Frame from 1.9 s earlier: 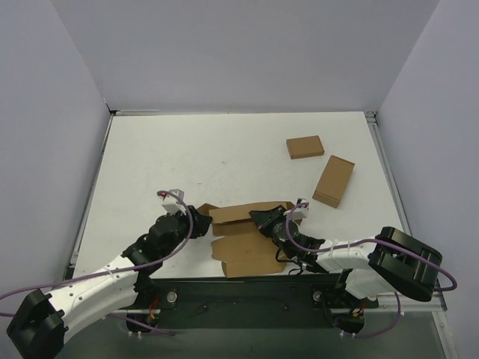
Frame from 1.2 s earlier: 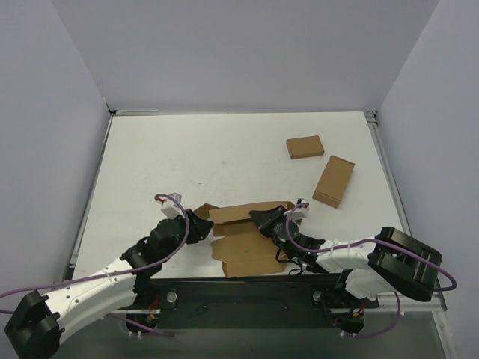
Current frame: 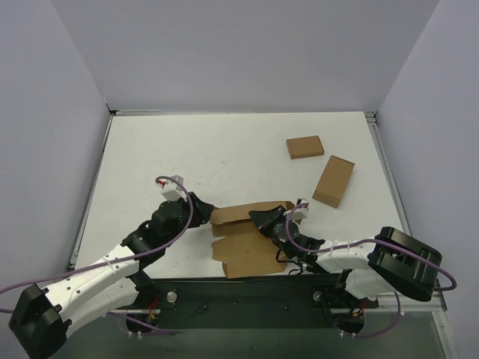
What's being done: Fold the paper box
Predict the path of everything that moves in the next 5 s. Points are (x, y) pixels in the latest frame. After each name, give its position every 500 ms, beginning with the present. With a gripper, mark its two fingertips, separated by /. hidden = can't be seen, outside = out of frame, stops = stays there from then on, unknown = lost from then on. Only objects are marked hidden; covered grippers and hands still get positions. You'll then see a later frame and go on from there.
robot's left gripper: (203, 208)/(213, 206) (214, 213)/(223, 211) (217, 216)/(228, 214) (223, 215)/(233, 213) (227, 215)/(230, 214) (215, 213)/(226, 211) (205, 228)/(216, 227) (213, 225)/(222, 224) (220, 227)/(228, 227) (224, 225)/(232, 226) (202, 213)/(213, 215)

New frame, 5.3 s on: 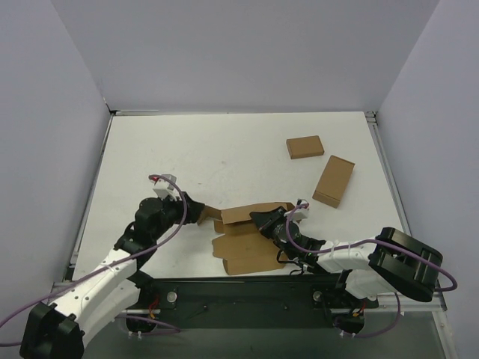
robot's left gripper: (191, 204)/(204, 204) (198, 209)/(209, 208) (209, 222)/(217, 224) (214, 227)/(222, 230) (213, 224)/(224, 231) (218, 228)/(228, 236) (223, 225)/(233, 232) (225, 221)/(236, 228) (225, 220)/(232, 224) (225, 217)/(228, 218) (219, 218)/(221, 219)
robot's right gripper: (252, 214)/(252, 214) (252, 214)/(252, 214) (253, 213)/(253, 213) (253, 214)/(253, 214) (253, 214)/(253, 214) (252, 214)/(252, 214) (254, 214)/(254, 214) (255, 214)/(255, 214) (255, 214)/(255, 214) (251, 210)/(262, 217) (277, 214)/(297, 214)

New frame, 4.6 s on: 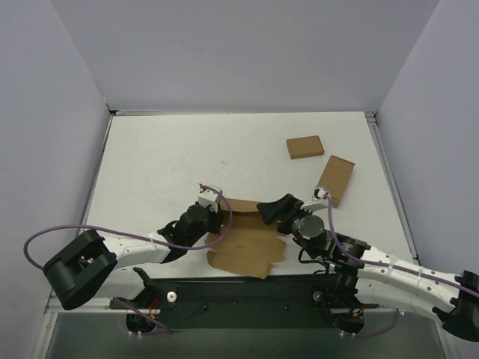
unfolded brown cardboard box: (248, 236) (243, 243) (240, 244) (233, 242) (236, 242) (238, 238) (234, 236) stops
robot's left gripper: (222, 213)/(224, 214) (219, 221)/(221, 221) (217, 220)/(219, 221) (213, 215)/(215, 215) (214, 215)/(218, 215) (203, 220)/(217, 224) (197, 216)/(213, 222) (204, 205)/(219, 211) (217, 203)/(219, 204) (219, 205)/(221, 206) (213, 205)/(215, 205)
robot's right gripper: (259, 205)/(274, 211) (278, 219)/(298, 217) (279, 229)/(280, 229) (275, 232)/(275, 232) (280, 230)/(280, 230) (278, 228)/(278, 227) (274, 226)/(275, 226) (271, 226)/(278, 224) (273, 230)/(294, 226) (273, 205)/(295, 210) (263, 205)/(278, 215)

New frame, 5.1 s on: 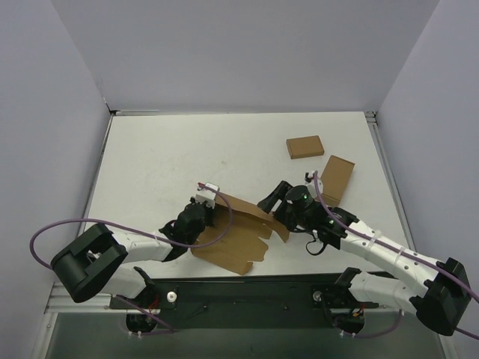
robot's right gripper: (260, 205)/(273, 214) (252, 208)/(266, 216) (251, 209)/(264, 219) (244, 211)/(258, 220) (245, 205)/(265, 214) (245, 208)/(266, 216) (241, 208)/(262, 216) (243, 211)/(264, 220) (260, 211)/(280, 220) (259, 200)/(279, 208) (251, 213)/(270, 220)

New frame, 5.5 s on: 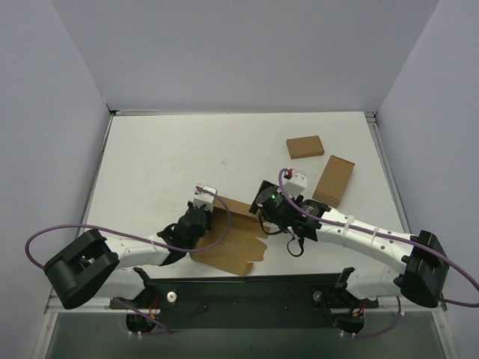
robot's right gripper: (254, 204)/(274, 211) (257, 209)/(275, 216) (260, 201)/(272, 205) (256, 209)/(267, 213) (251, 210)/(263, 216) (250, 207)/(259, 214) (255, 205)/(258, 210) (257, 202)/(257, 203) (257, 200)/(262, 208) (266, 226)/(277, 236) (262, 220)/(272, 228)

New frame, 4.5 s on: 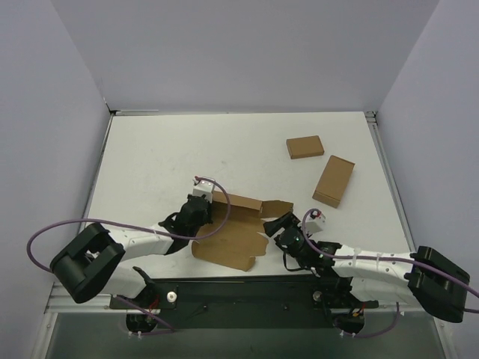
robot's right gripper: (266, 225)/(276, 235) (263, 220)/(273, 229) (256, 217)/(261, 220) (253, 224)/(257, 227) (253, 225)/(263, 229) (276, 228)/(280, 230) (268, 225)/(270, 226) (262, 223)/(262, 223) (258, 224)/(258, 224) (260, 215)/(268, 216) (277, 191)/(290, 195)

